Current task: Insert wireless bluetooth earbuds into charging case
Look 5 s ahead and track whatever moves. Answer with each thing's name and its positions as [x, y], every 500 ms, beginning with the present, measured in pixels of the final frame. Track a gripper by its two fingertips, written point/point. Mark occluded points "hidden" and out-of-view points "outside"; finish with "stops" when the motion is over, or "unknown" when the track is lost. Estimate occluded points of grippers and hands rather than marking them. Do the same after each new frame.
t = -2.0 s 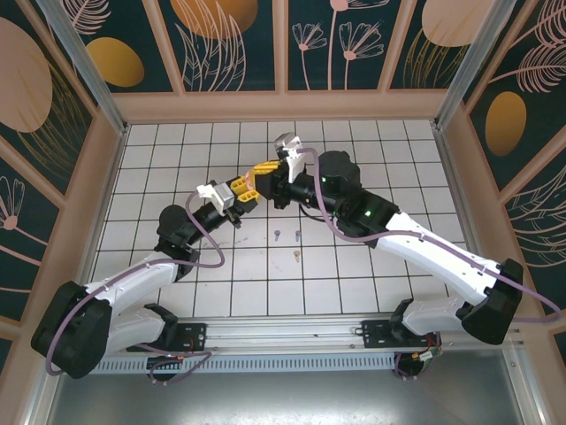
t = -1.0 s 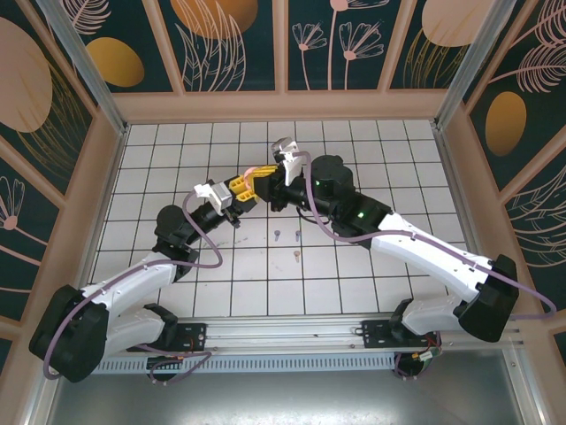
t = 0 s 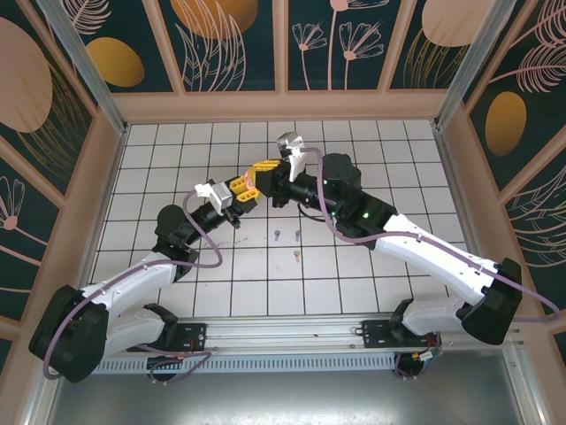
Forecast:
robot's right gripper: [252, 167]/[255, 165] [251, 170]/[253, 168] [251, 172]/[253, 170] [250, 175]/[252, 174] [251, 168]/[253, 166] [253, 165]/[255, 163] [251, 165]/[252, 163] [258, 170]/[259, 169] [253, 170]/[254, 169] [252, 172]/[253, 171] [254, 179]/[255, 178]

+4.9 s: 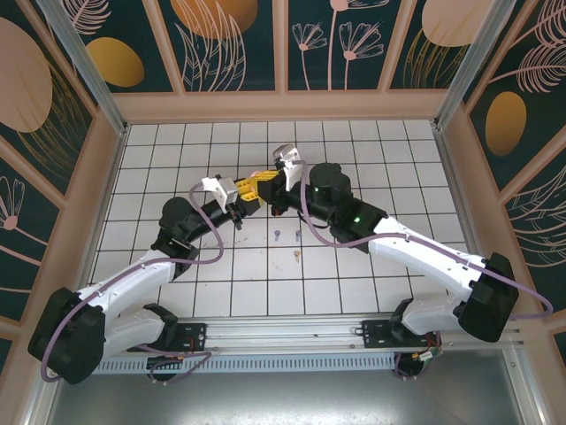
robot's right gripper: [254, 178]/[255, 177] [247, 187]/[258, 176] [270, 171]/[292, 158] [301, 210]/[324, 210] [296, 244]/[313, 244] [290, 248]/[302, 247] [292, 252]/[302, 250] [294, 251]/[300, 251] [293, 237]/[297, 236] [288, 171]/[293, 170] [267, 162]/[272, 159]

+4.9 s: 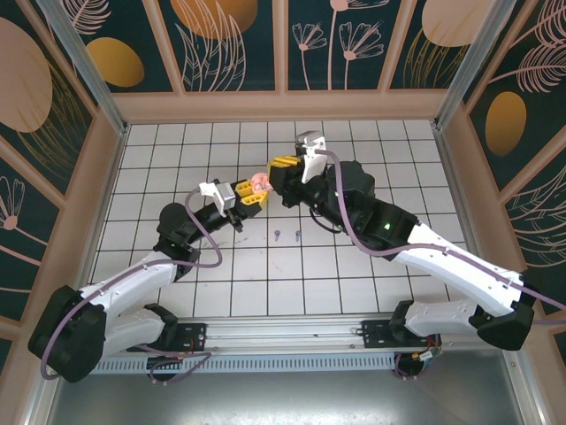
robot's right gripper: [270, 161]/[275, 159] [260, 174]/[265, 171] [263, 178]/[268, 175] [267, 171]/[272, 168] [271, 166]/[276, 163] [265, 172]/[270, 170] [262, 178]/[266, 176] [269, 172]/[273, 171] [267, 174]/[270, 173] [265, 174]/[267, 173] [264, 178]/[270, 176]

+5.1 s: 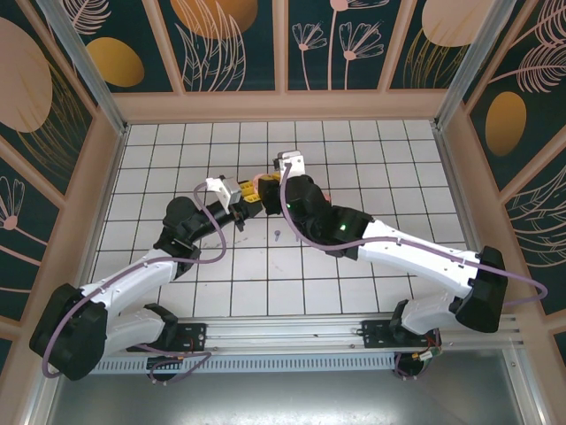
round pink charging case: [262, 183] hidden hidden [266, 185] [269, 190] [275, 183] [287, 184] [295, 186] [295, 189] stops
robot's left gripper: [264, 186]/[267, 191] [262, 180]/[266, 185] [265, 184]/[268, 189] [267, 186]/[270, 191] [273, 191]/[276, 196] [271, 184]/[275, 188] [290, 187]/[294, 187] [298, 191]/[302, 190] [293, 191]/[304, 189] [278, 185]/[295, 183] [266, 149]/[291, 151]
robot's right gripper: [263, 177]/[272, 175] [258, 171]/[282, 167] [259, 156]/[283, 152] [260, 149]/[266, 148] [274, 179]/[277, 179] [319, 192]/[338, 193] [322, 207]/[342, 209] [327, 202]/[347, 205] [330, 199]/[350, 201] [329, 195]/[352, 196] [331, 192]/[357, 193]

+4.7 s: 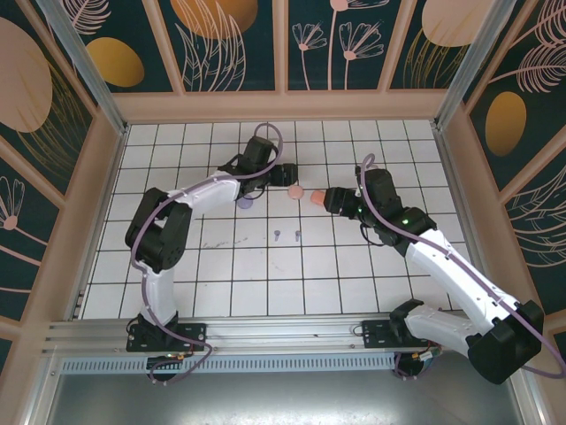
robot's left gripper: [274, 171]/[294, 171] [255, 138]/[285, 140] [240, 137]/[271, 138] [221, 145]/[253, 140] [208, 160]/[240, 153] [195, 170]/[224, 158] [168, 191]/[183, 168] [173, 195]/[184, 171] [173, 195]/[184, 171] [174, 195]/[185, 171] [179, 186]/[192, 164]
robot's right gripper: [330, 194]/[354, 196] [336, 191]/[364, 193] [339, 180]/[373, 184] [349, 174]/[383, 182] [324, 184]/[352, 190] [276, 188]/[302, 189] [244, 191]/[269, 190] [236, 197]/[260, 196] [236, 199]/[256, 197] [240, 201]/[252, 199] [247, 202]/[260, 200]

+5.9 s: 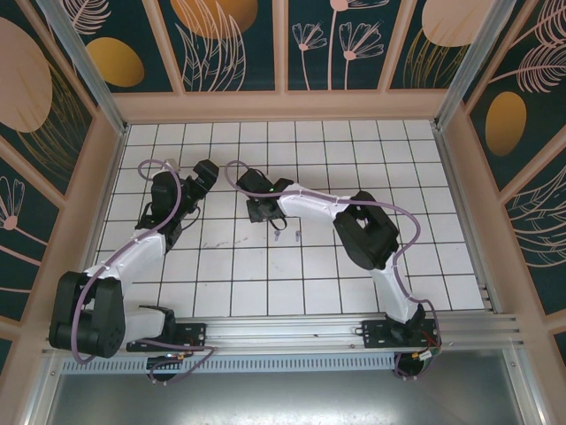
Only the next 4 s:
robot's left gripper: [199, 184]/[213, 164] [199, 184]/[213, 164] [199, 184]/[213, 164] [199, 185]/[213, 164] [205, 185]/[221, 167] [225, 183]/[241, 169] [245, 184]/[261, 175] [262, 187]/[276, 181] [270, 186]/[281, 182]
robot's right gripper: [256, 212]/[268, 208] [258, 213]/[270, 210] [256, 216]/[273, 212] [256, 214]/[269, 211] [259, 197]/[272, 196] [290, 169]/[303, 172] [297, 159]/[309, 165] [288, 159]/[298, 167] [276, 162]/[286, 171]

